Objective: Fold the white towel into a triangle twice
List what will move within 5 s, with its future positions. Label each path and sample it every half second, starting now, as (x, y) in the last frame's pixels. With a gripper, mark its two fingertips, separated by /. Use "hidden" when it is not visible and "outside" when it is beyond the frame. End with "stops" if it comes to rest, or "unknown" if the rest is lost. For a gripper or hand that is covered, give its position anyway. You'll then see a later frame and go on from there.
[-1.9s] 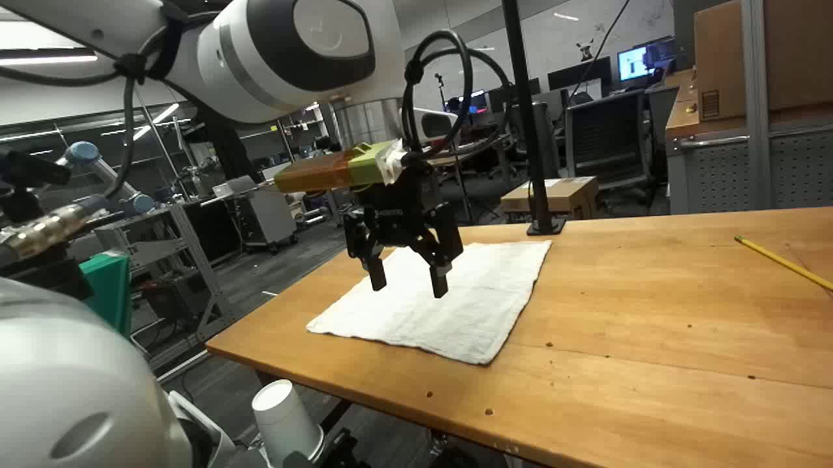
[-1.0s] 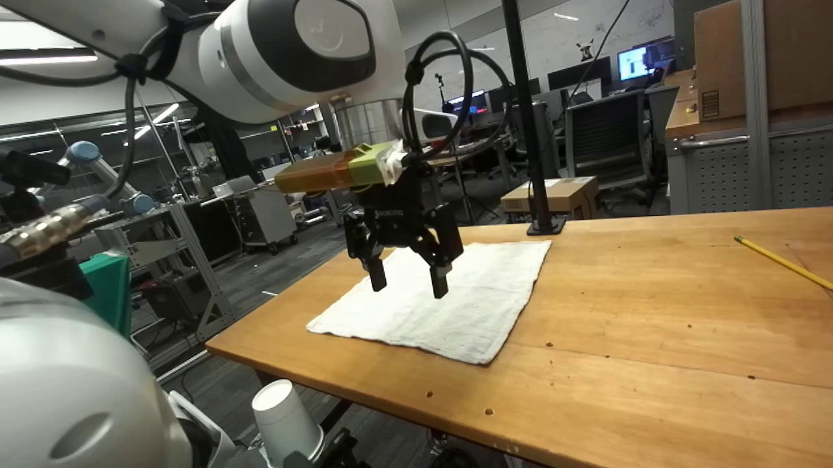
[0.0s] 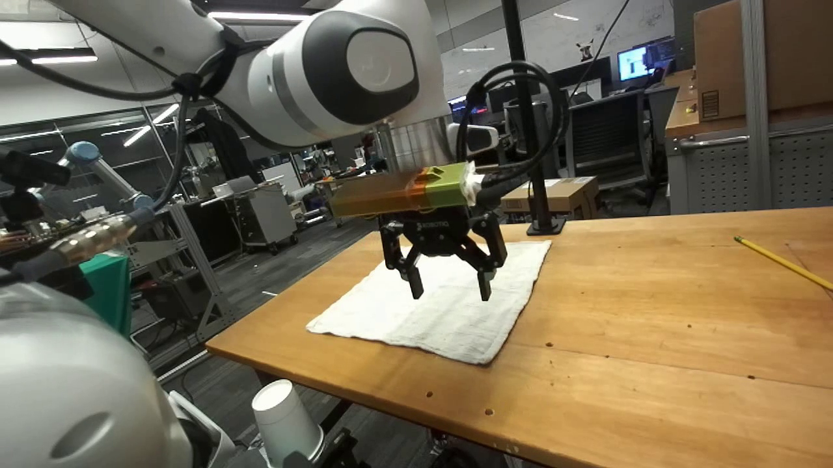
white towel: (442, 298) (442, 298) (442, 298) (442, 297) (441, 294) (434, 290) (425, 284) (424, 272) (417, 269) (405, 270) (401, 270)
gripper: (486, 297)/(423, 297) (502, 310)/(439, 315) (509, 334)/(447, 339) (508, 353)/(457, 356) (495, 350)/(480, 351) (480, 343)/(474, 344) (423, 304)/(418, 306) (411, 241)/(407, 243) (402, 244)/(398, 246) (372, 259)/(369, 260) (384, 255)/(370, 262)

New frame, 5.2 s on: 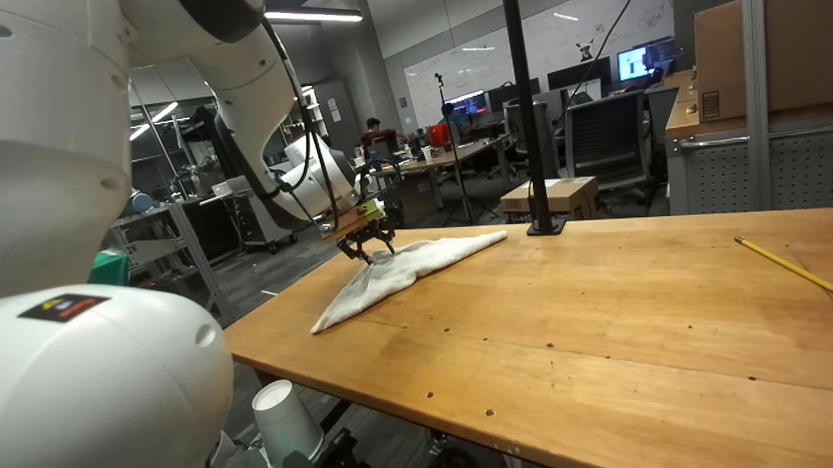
gripper: (391, 251)/(370, 263) (409, 247)/(380, 262) (432, 233)/(404, 248) (461, 211)/(433, 228) (477, 217)/(450, 233) (500, 216)/(472, 231) (499, 230)/(473, 236) (507, 232)/(482, 236) (510, 241)/(486, 241) (508, 247)/(497, 247) (487, 248)/(485, 248)

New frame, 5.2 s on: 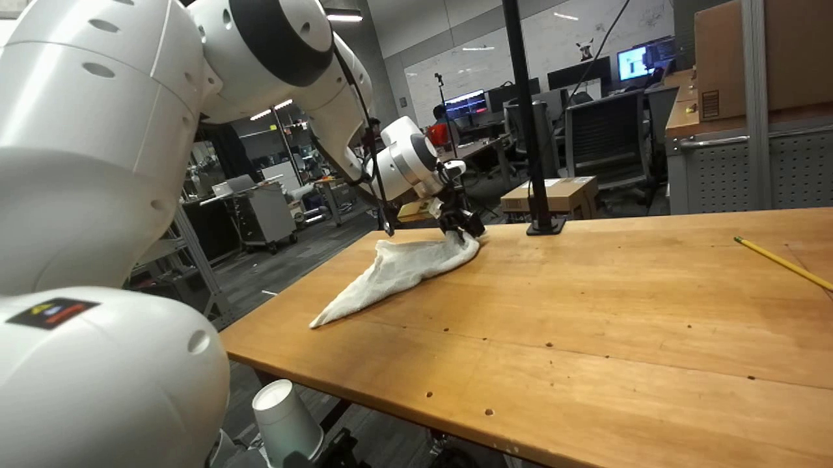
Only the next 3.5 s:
white towel: (400, 269) (397, 269) (394, 269) (389, 271) (384, 272) (381, 275) (379, 279) (377, 284)
gripper: (474, 246)/(472, 246) (450, 234)/(448, 235) (441, 225)/(439, 225) (407, 246)/(405, 247) (384, 249)/(382, 249) (367, 240)/(365, 240) (363, 262)/(360, 264) (364, 271)/(346, 278)

